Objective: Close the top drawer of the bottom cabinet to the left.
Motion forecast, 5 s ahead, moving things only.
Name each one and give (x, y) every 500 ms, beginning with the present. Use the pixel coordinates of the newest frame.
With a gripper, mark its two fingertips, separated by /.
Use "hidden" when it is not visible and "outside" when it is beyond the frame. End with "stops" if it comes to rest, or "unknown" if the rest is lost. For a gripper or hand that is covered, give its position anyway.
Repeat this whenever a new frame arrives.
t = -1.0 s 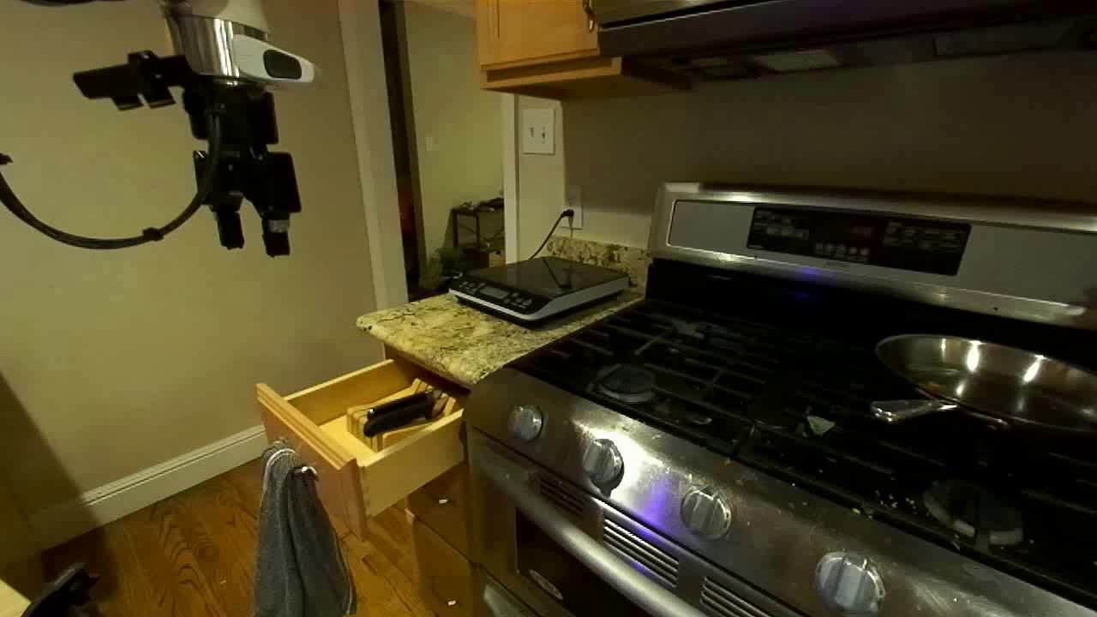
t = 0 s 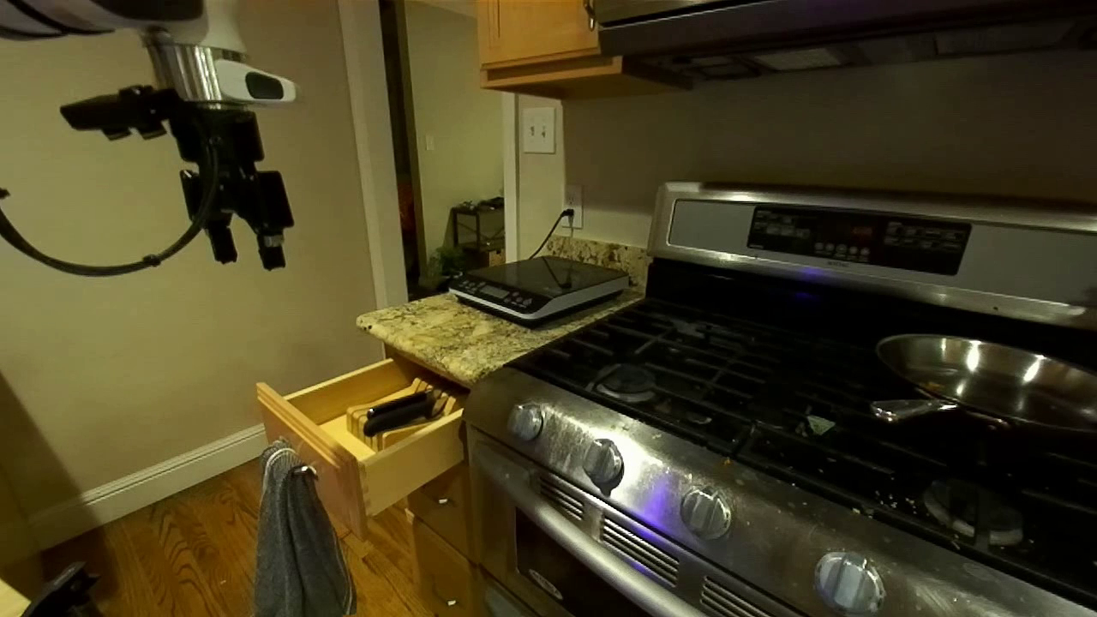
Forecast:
wooden drawer: (363, 435) (363, 435) (363, 435) (363, 435) (363, 435) (363, 435) (363, 435) (363, 435) (363, 435) (366, 434) (389, 425)
gray towel: (302, 542) (302, 542) (302, 542) (302, 542) (302, 542) (302, 542) (302, 542) (302, 542) (302, 542) (303, 542) (329, 534)
wooden knife block with black-handled knives: (405, 413) (405, 413) (405, 413) (405, 413) (405, 413) (405, 413) (405, 413) (405, 413) (405, 413) (407, 412) (427, 404)
black two-finger gripper: (226, 260)/(274, 267) (180, 306)/(233, 309) (177, 317)/(230, 320) (185, 348)/(230, 357) (208, 388)/(235, 398) (242, 412)/(255, 418) (253, 417)/(263, 422) (264, 423)/(271, 427) (277, 435)/(284, 439) (284, 439)/(291, 444) (310, 422)/(317, 427)

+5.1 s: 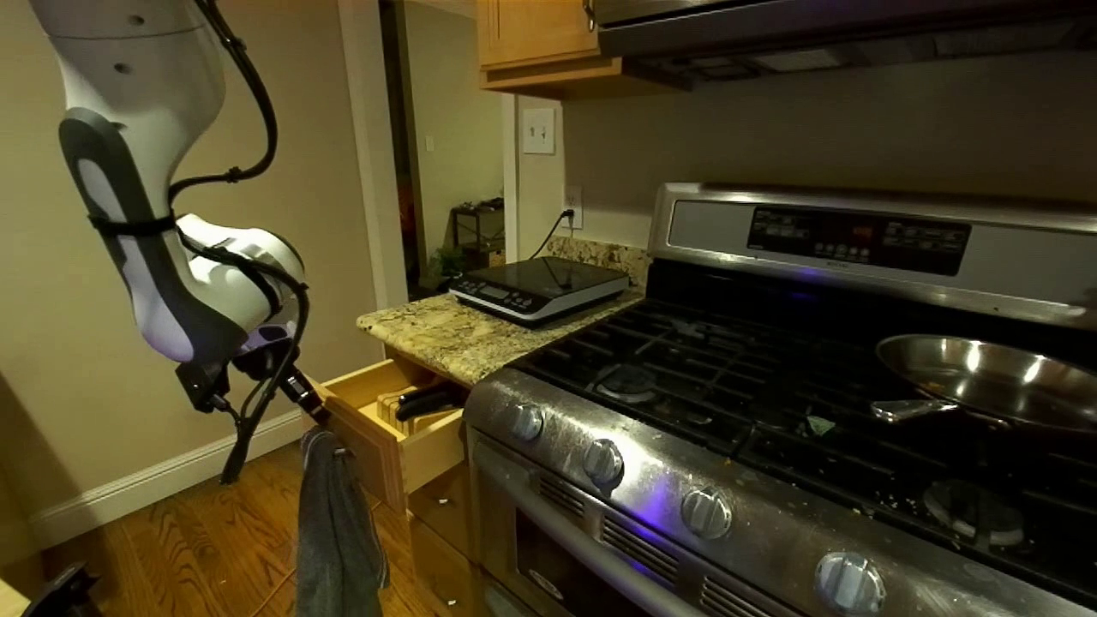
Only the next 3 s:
wooden drawer: (396, 422) (415, 413) (433, 406) (443, 401) (451, 397) (456, 395) (461, 392)
gray towel: (338, 531) (362, 525) (385, 519) (395, 513) (404, 507) (411, 503) (415, 500)
wooden knife block with black-handled knives: (434, 401) (451, 394) (466, 387) hidden hidden hidden hidden
black two-finger gripper: (319, 416)/(326, 422) (345, 409)/(352, 414) (370, 402)/(377, 407) (384, 396)/(391, 401) (397, 391)/(404, 396) (402, 389)/(409, 394) (408, 387)/(415, 392)

